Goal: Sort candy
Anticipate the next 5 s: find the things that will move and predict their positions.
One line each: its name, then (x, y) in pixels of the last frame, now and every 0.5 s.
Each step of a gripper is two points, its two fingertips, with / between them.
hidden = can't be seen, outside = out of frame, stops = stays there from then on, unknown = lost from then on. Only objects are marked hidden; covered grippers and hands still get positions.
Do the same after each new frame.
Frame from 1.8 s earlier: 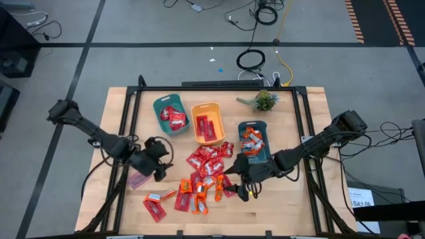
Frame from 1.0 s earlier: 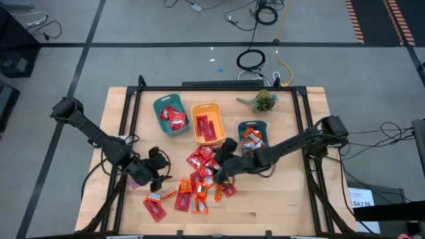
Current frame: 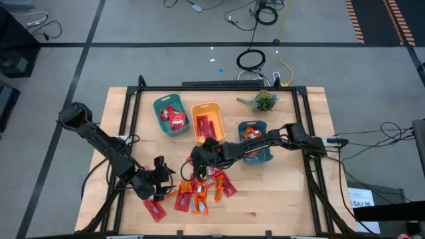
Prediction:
red Skittles packet: (196, 161) (196, 161) (196, 161) (196, 161) (196, 161) hidden hidden hidden hidden (197, 150) (186, 145)
robot's right gripper: (194, 164)/(200, 151) (195, 164)/(200, 152) (195, 165)/(200, 153) (196, 160)/(198, 155) (196, 157)/(197, 157) (195, 156)/(197, 151) (195, 157)/(197, 153) (198, 155)/(198, 155) (202, 144)/(202, 144) (206, 144)/(206, 144) (191, 143)/(191, 143)

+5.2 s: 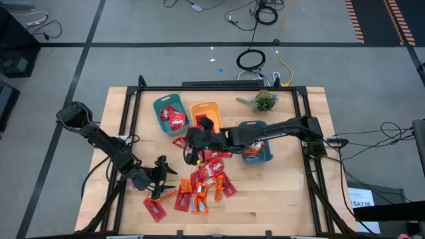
red Skittles packet: (182, 143) (166, 125) (166, 116) (168, 116) (170, 118) stops
robot's right gripper: (184, 138)/(184, 138) (169, 119)/(169, 119) (169, 109)/(169, 109) (170, 108)/(172, 106) (182, 118)/(184, 112) (196, 138)/(197, 131) (213, 145)/(214, 138) (229, 158)/(232, 152) (231, 178)/(232, 173) (231, 177)/(232, 172) (229, 173)/(231, 167)

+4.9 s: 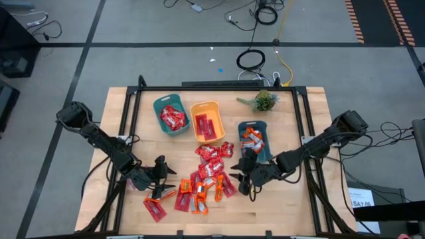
orange wrapped candy: (218, 191) (218, 191) (218, 191) (218, 191) (218, 191) (217, 190) (222, 180) (231, 164) (240, 149) (246, 148) (245, 149)
robot's right gripper: (229, 174)/(231, 168) (227, 173)/(231, 163) (228, 175)/(231, 163) (224, 184)/(225, 173) (218, 195)/(217, 182) (219, 195)/(218, 183) (217, 183)/(218, 176) (218, 177)/(218, 176) (239, 151)/(239, 150) (247, 150)/(248, 149) (246, 152)/(249, 147)

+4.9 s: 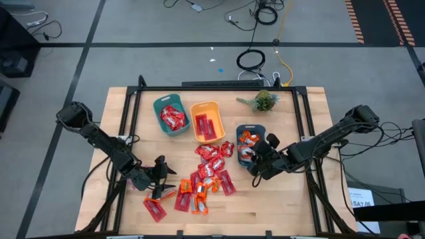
red licorice packet: (139, 179) (139, 179) (139, 179) (139, 179) (139, 179) (139, 179) (139, 179) hidden (172, 144) (191, 129) (204, 123)
robot's left gripper: (176, 174)/(176, 186) (178, 176)/(177, 188) (181, 170)/(182, 183) (164, 164)/(168, 176) (144, 167)/(150, 178) (141, 171)/(146, 180) (142, 177)/(143, 178) (153, 171)/(153, 172) (172, 151)/(173, 152) (191, 126)/(192, 127) (209, 111)/(210, 113)
robot's right gripper: (246, 151)/(249, 147) (245, 153)/(249, 148) (243, 154)/(247, 149) (243, 155)/(246, 150) (242, 155)/(246, 150) (242, 155)/(245, 150) (241, 155)/(245, 150) (241, 156)/(244, 150) stops

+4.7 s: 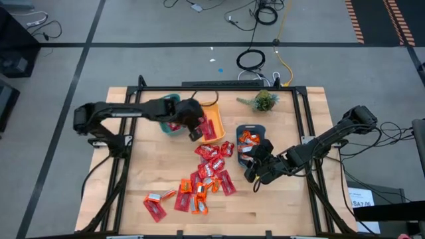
red licorice packet: (201, 121) (206, 123) (211, 125) stops
robot's left gripper: (200, 121)/(200, 122) (210, 108)/(211, 109) (209, 106)/(211, 111) (204, 108)/(206, 113) (181, 115)/(184, 120) (172, 130)/(175, 135) (177, 137)/(180, 142) (173, 129)/(176, 134) (173, 129)/(179, 139) (188, 134)/(194, 143) (194, 143)/(199, 152)

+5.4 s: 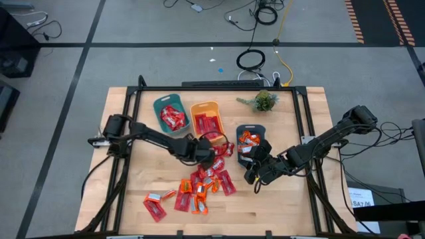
red Skittles packet: hidden hidden hidden (187, 133) (173, 117) (171, 113) (173, 115) stops
robot's left gripper: (200, 145)/(206, 153) (202, 150)/(204, 152) (198, 147)/(200, 149) (182, 134)/(183, 135) (166, 113)/(167, 115) (159, 101)/(161, 102) (159, 101)/(160, 102) (159, 101)/(160, 102) (161, 102)/(162, 103) (160, 101)/(165, 103) (161, 102)/(166, 105)

